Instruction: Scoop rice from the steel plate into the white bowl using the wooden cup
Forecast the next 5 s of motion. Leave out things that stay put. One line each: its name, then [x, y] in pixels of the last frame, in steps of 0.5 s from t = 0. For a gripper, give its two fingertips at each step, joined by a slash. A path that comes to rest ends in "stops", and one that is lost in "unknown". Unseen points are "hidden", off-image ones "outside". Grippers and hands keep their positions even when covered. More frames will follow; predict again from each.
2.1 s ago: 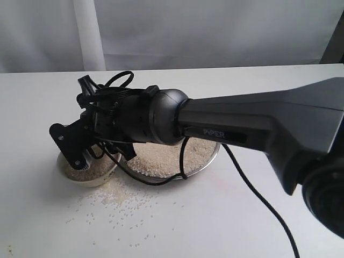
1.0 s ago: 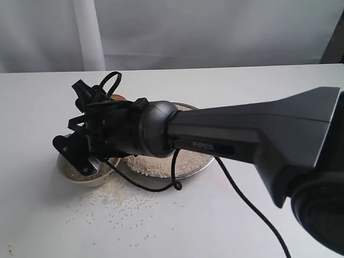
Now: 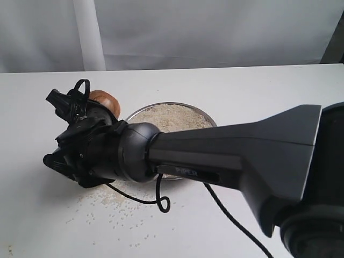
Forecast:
brown wooden cup: [102, 110] [98, 103] [96, 100] [97, 100] [102, 99] [107, 99] [118, 104] [125, 109] [173, 97] [252, 76] [267, 61]
robot's right gripper: [112, 122]/[81, 101] [108, 111]/[73, 94] [108, 108]/[72, 92] [109, 108]/[73, 92] [109, 105]/[73, 88] [111, 110]/[85, 81] [111, 119]/[108, 80] [116, 123]/[114, 85] [148, 114]/[158, 74] [232, 80]/[270, 60] [235, 66]/[269, 57]

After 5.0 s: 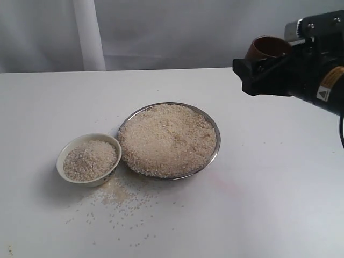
brown wooden cup: [267, 61] [259, 99] [259, 104] [259, 105] [255, 104] [248, 108] [248, 108] [249, 109] [251, 112] [252, 114] [270, 128]
robot's right gripper: [235, 66]/[269, 57] [233, 101]/[264, 92] [233, 108]/[263, 98] [233, 107]/[263, 97] [229, 106]/[258, 94] [222, 112]/[250, 97] [222, 112]/[250, 97] [222, 111]/[250, 97] [222, 111]/[250, 96] [227, 118]/[255, 105] [245, 131]/[276, 125]

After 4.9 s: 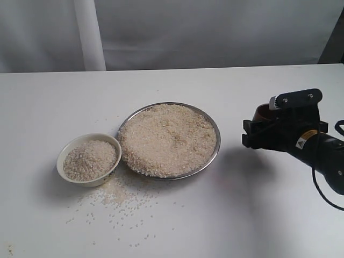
brown wooden cup: [270, 125] [268, 139] stops
robot's right gripper: [246, 125]/[277, 119] [245, 139]/[275, 132] [245, 140]/[275, 133] [245, 141]/[276, 131] [242, 130]/[276, 119] [242, 128]/[276, 117] [242, 125]/[276, 114] [242, 124]/[276, 114] [242, 122]/[276, 111] [249, 89]/[289, 77] [284, 47]/[335, 30]

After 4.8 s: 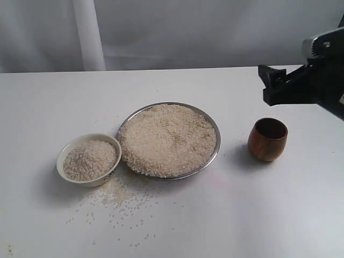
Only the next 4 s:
robot's right gripper: [263, 67]/[309, 52] outside outside outside outside outside outside stops

